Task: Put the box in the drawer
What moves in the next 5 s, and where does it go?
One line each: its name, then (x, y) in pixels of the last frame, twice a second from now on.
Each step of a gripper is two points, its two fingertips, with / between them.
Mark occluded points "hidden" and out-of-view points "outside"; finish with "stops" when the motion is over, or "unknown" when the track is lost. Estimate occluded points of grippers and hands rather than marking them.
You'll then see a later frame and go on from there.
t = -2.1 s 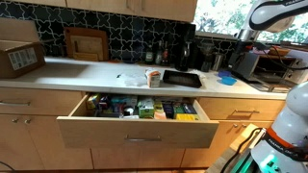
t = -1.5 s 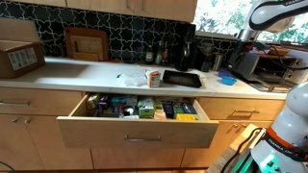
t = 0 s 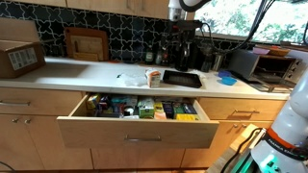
gripper: (177, 50)/(166, 53) (174, 49)/(163, 52) (169, 54)/(157, 57) (160, 64)/(148, 67) (157, 68)/(146, 72) (157, 70)/(146, 73) (155, 72)/(144, 73) (153, 72)/(142, 72) (154, 71)/(144, 73) stops

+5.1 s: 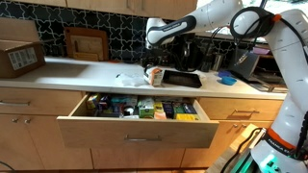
white and orange box: (154, 76) (159, 81) (164, 85) (169, 90) (174, 103) (173, 107) (172, 108) (172, 109) (173, 111) (174, 113) (174, 113)
gripper: (153, 70)/(146, 72) (158, 68)/(150, 70) (163, 73)/(155, 74) (170, 83)/(161, 84) (177, 96)/(167, 97) (176, 101)/(167, 101) (175, 103)/(167, 102) (175, 105)/(167, 104) (177, 104)/(164, 103) (178, 104)/(165, 103) (175, 104)/(163, 104)

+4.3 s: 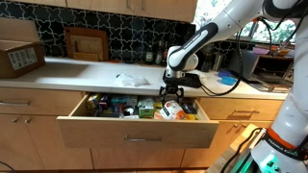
gripper: (177, 103)/(164, 103) (178, 103)/(165, 103) (173, 106)/(161, 106) (174, 109)/(163, 111) (177, 108)/(168, 110) (185, 100)/(174, 104) (186, 97)/(174, 101) (181, 100)/(169, 104) (173, 114)/(164, 116) (167, 117)/(166, 117) (169, 117)/(169, 117)

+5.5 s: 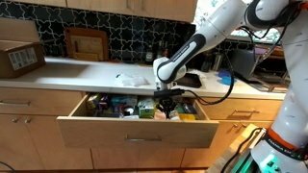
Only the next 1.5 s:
gripper: (169, 118)/(168, 118) (171, 105)/(169, 105) (181, 83)/(173, 86) (185, 66)/(178, 70)

